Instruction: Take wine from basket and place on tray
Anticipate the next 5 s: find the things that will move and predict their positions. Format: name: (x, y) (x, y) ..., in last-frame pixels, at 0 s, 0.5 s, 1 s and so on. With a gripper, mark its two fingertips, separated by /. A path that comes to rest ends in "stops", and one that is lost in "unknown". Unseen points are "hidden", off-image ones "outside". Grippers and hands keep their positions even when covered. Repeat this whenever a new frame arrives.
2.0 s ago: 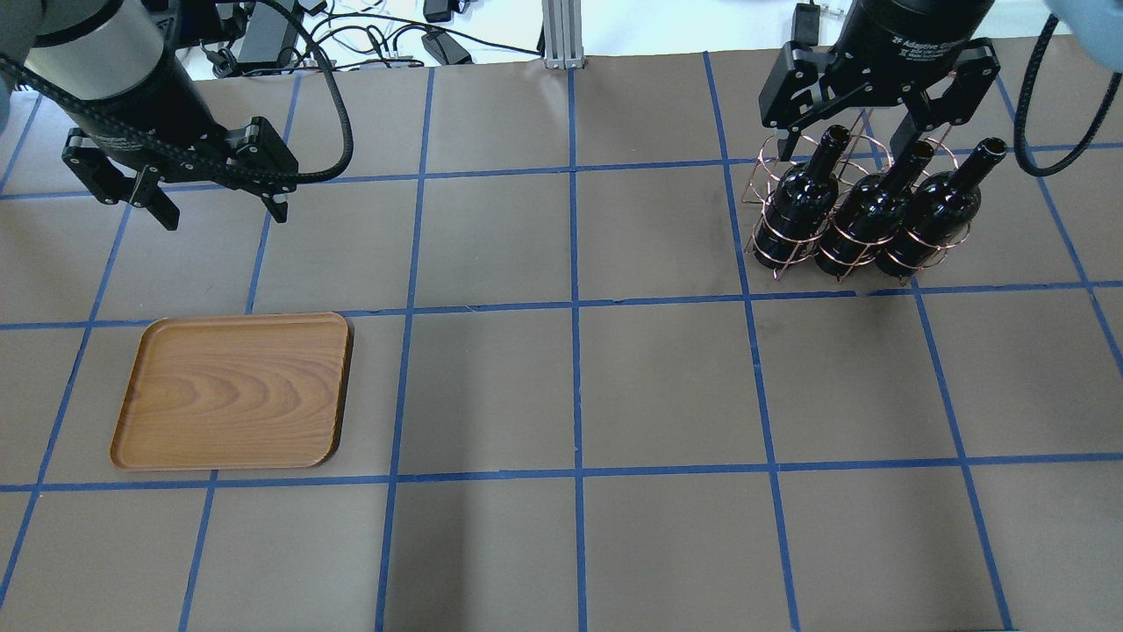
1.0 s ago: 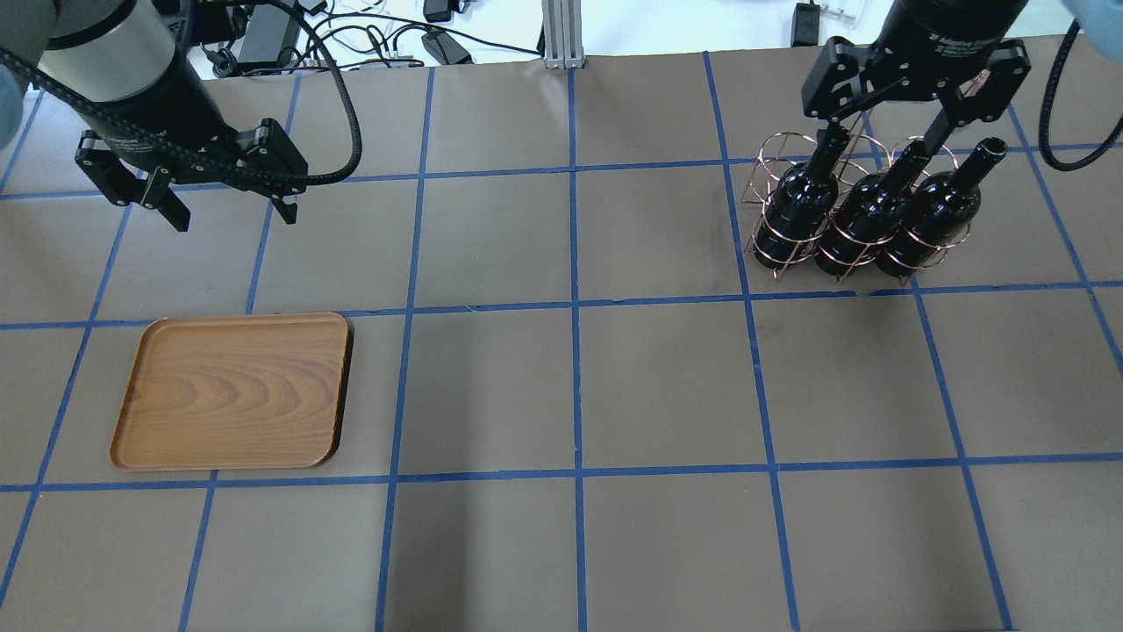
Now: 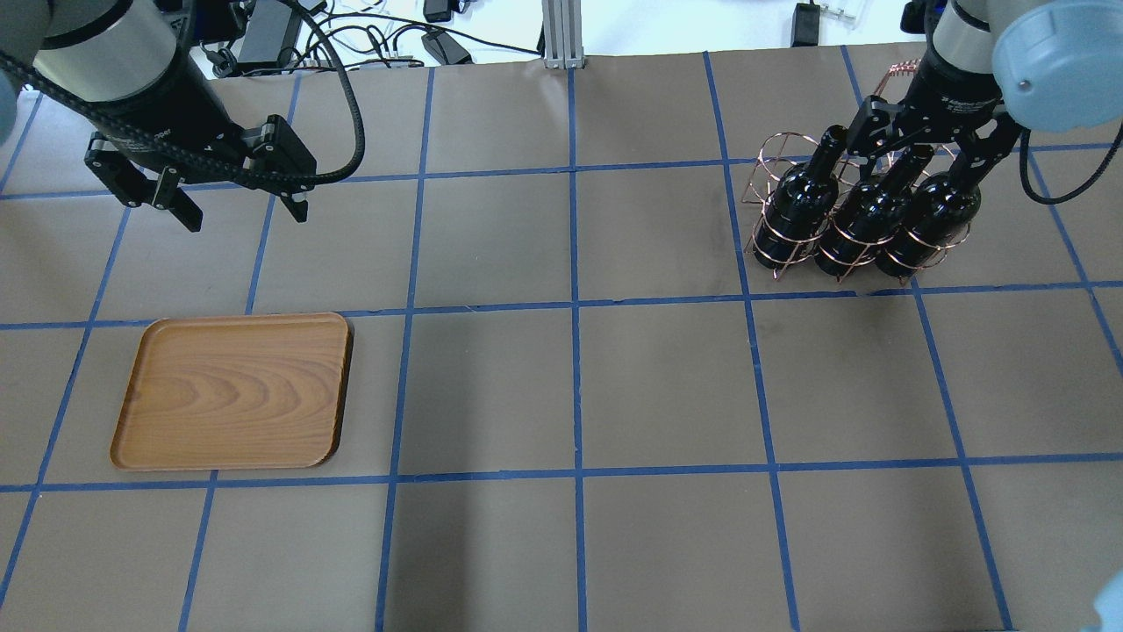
dark wine bottle: (870, 212) (870, 212) (870, 212) (850, 222) (822, 234) (795, 247) (634, 291) (509, 321) (498, 320) stops
robot's right gripper: (869, 171)/(952, 174) (870, 158)/(944, 159) (878, 167)/(930, 167) (888, 166)/(917, 165) (909, 105)/(941, 105) (878, 143)/(918, 145) (600, 243)/(633, 252) (489, 272)/(516, 284) (486, 281)/(510, 292) (463, 251)/(513, 273) (560, 176)/(641, 199)

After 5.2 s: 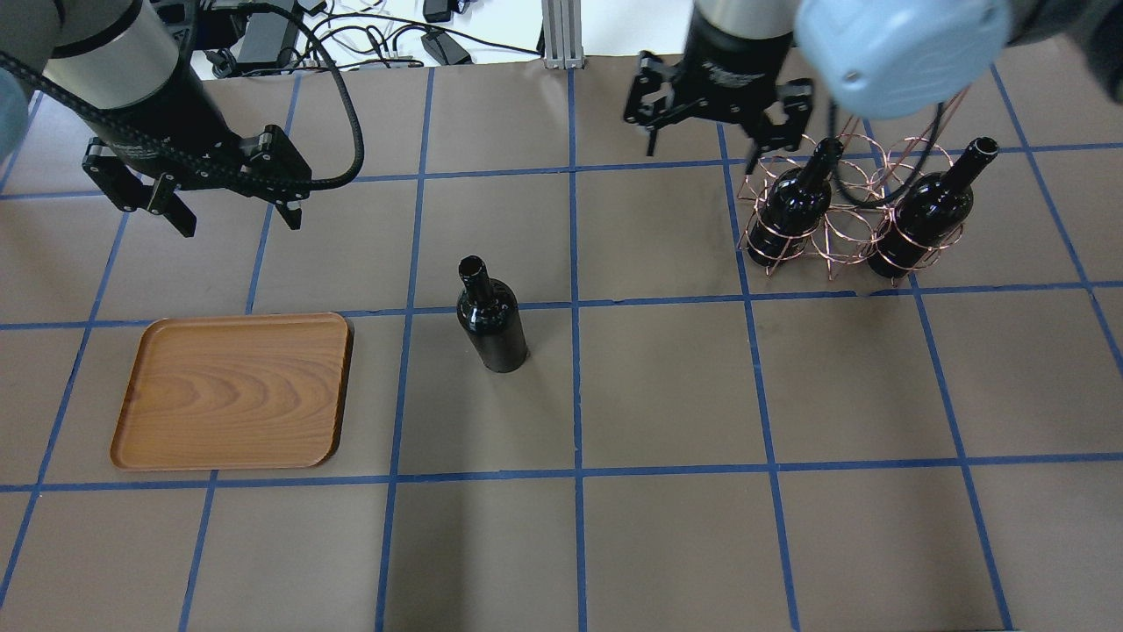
dark wine bottle: (493, 320) (493, 320) (493, 320) (493, 320) (493, 320) (493, 320) (493, 320) (492, 317) (446, 294) (341, 275) (223, 308)
robot's left gripper: (197, 228)/(294, 221) (300, 211)/(391, 203) (409, 216)/(492, 217) (436, 260)/(513, 266) (444, 269)/(511, 275) (460, 276)/(502, 279) (457, 280)/(500, 283) (466, 281)/(492, 283) (440, 259)/(468, 261) (283, 217)/(312, 220) (162, 254)/(190, 257)
robot's right gripper: (656, 150)/(745, 167) (792, 144)/(899, 152) (795, 166)/(899, 171) (795, 161)/(898, 166) stops

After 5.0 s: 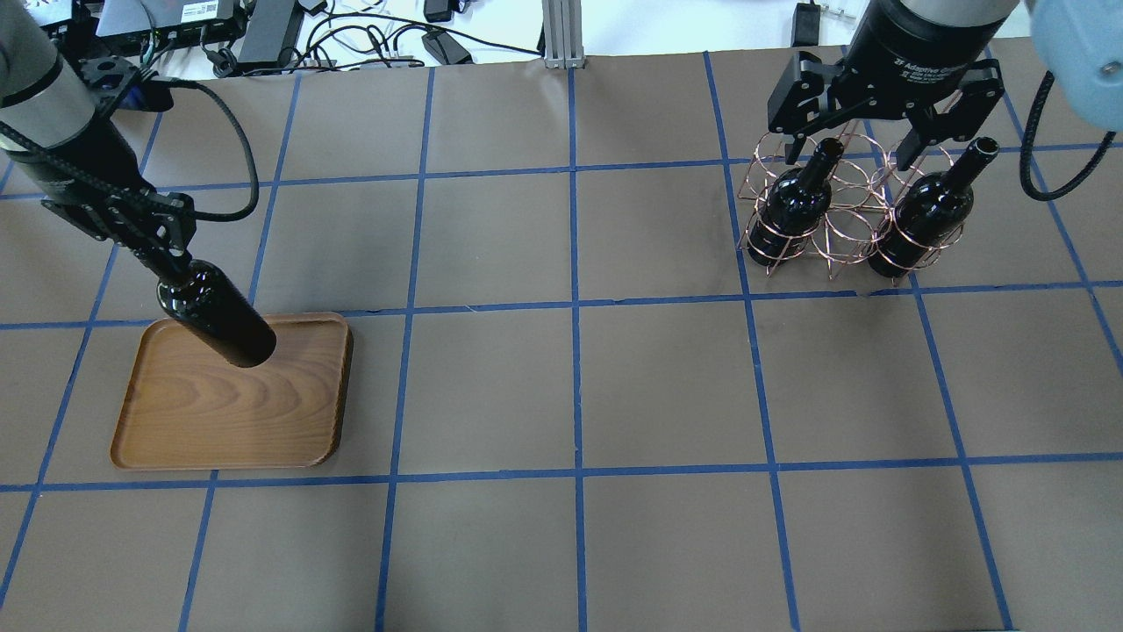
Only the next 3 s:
dark wine bottle: (212, 311) (187, 345) (186, 353) (186, 367) stops
robot's left gripper: (157, 260)/(184, 263) (127, 301)/(152, 303) (128, 305)/(152, 308) (108, 298)/(159, 302) (87, 254)/(168, 257) (188, 203)/(279, 201) (268, 205)/(360, 204)

